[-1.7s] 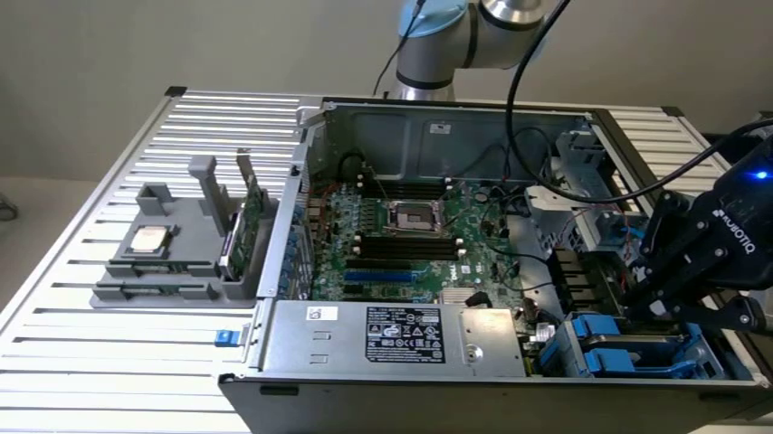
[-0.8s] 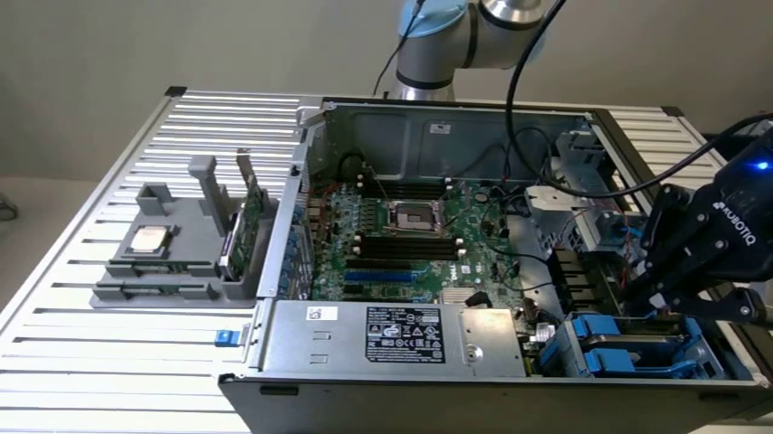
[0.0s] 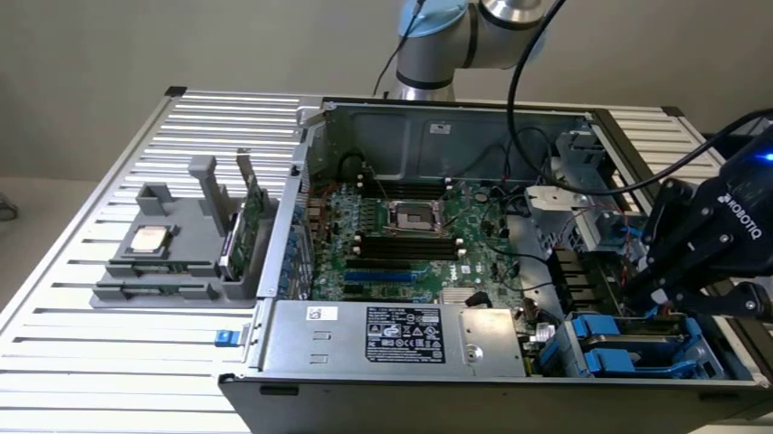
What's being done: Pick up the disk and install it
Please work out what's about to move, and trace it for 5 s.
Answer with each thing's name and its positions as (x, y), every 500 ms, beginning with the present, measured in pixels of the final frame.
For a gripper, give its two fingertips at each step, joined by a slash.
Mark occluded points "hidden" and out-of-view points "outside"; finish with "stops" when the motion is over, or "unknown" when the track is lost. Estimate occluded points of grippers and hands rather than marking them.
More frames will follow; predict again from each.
gripper: (634, 305)/(630, 296) (634, 304)/(630, 294) (636, 307)/(628, 289) (637, 305)/(629, 287) (647, 302)/(639, 284) (650, 302)/(641, 284) (659, 302)/(650, 284) (658, 302)/(650, 284) (665, 295)/(655, 277) (666, 292)/(656, 274) (659, 295)/(650, 277)

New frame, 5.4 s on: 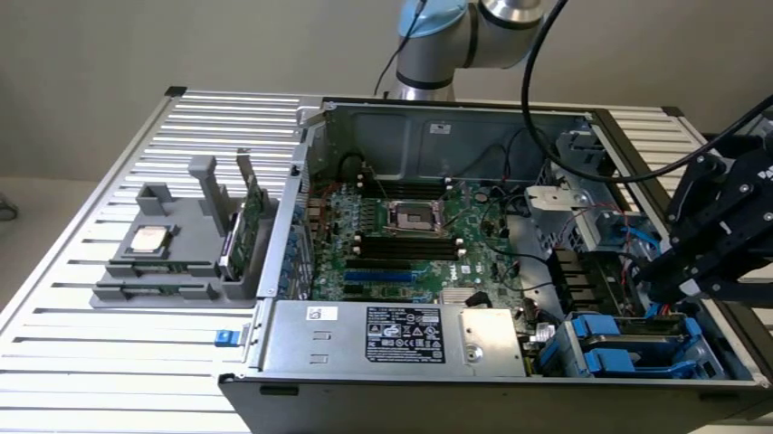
gripper: (659, 299)/(650, 280) (654, 304)/(645, 285) (655, 307)/(645, 288) (653, 306)/(644, 287) (650, 301)/(640, 282) (645, 293)/(636, 275) (644, 290)/(635, 272) (646, 290)/(637, 272) (651, 293)/(642, 275) (654, 296)/(645, 278) (654, 296)/(647, 282)

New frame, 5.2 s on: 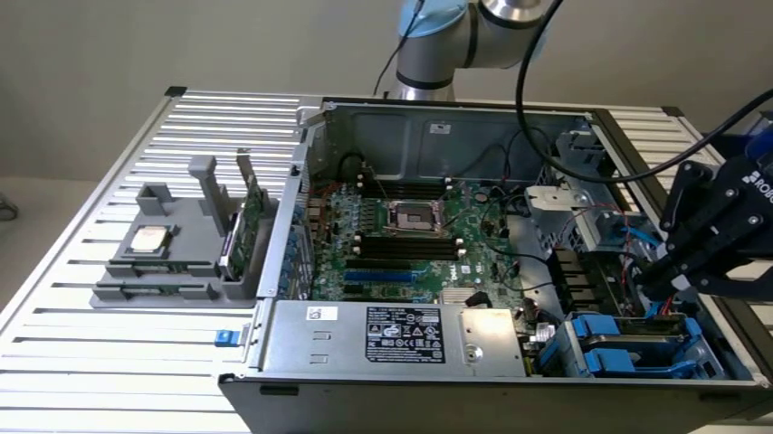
gripper: (652, 292)/(649, 286) (653, 294)/(649, 287) (652, 298)/(649, 291) (648, 299)/(645, 292) (644, 302)/(641, 296) (638, 307)/(635, 300) (634, 310)/(631, 304) stops

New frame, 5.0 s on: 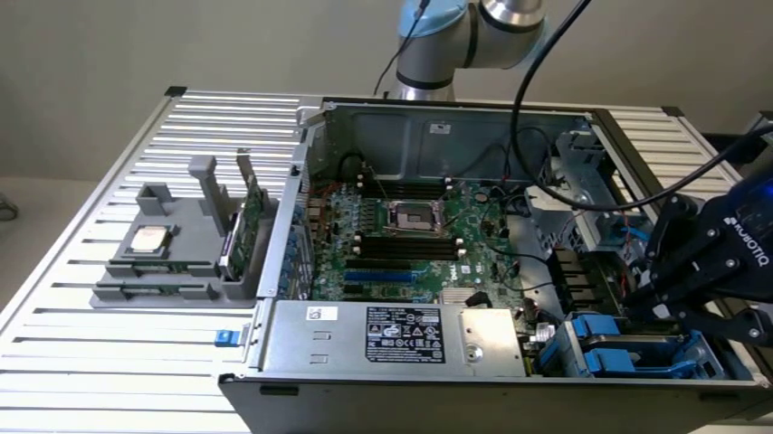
gripper: (635, 315)/(632, 308) (634, 317)/(631, 310) (633, 319)/(631, 312) (634, 319)/(631, 313) (632, 319)/(630, 312) (631, 318)/(628, 311) (631, 318)/(628, 310) (636, 329)/(625, 299) (644, 341)/(624, 285) (652, 347)/(626, 275) (652, 341)/(628, 276)

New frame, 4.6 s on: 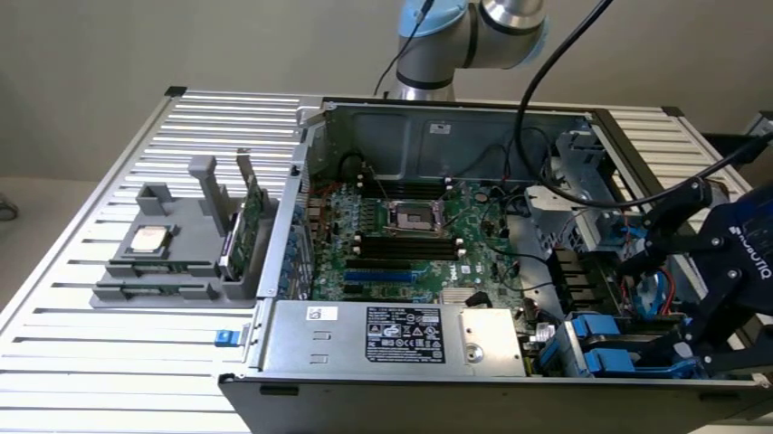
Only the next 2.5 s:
gripper: (653, 346)/(626, 274) (650, 336)/(629, 280) (646, 323)/(633, 287) (625, 310)/(621, 298) (604, 302)/(604, 301) (597, 297)/(597, 297)

